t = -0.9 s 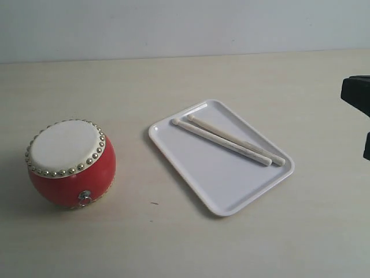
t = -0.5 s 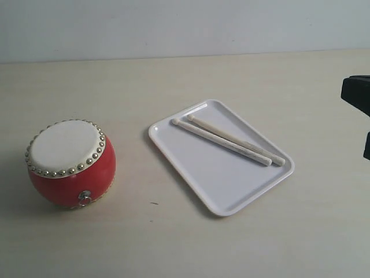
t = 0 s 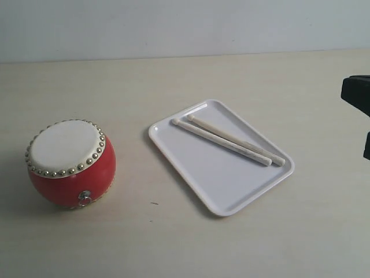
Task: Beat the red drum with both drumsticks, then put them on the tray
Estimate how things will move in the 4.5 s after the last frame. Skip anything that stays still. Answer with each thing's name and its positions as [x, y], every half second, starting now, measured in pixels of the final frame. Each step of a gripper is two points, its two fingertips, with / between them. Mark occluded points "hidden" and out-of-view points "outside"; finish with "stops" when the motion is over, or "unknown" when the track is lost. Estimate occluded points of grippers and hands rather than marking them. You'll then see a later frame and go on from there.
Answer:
robot's right gripper: [341, 91]/[341, 91] [341, 90]/[341, 90] [341, 90]/[341, 90] [348, 86]/[348, 86] outside outside outside stops

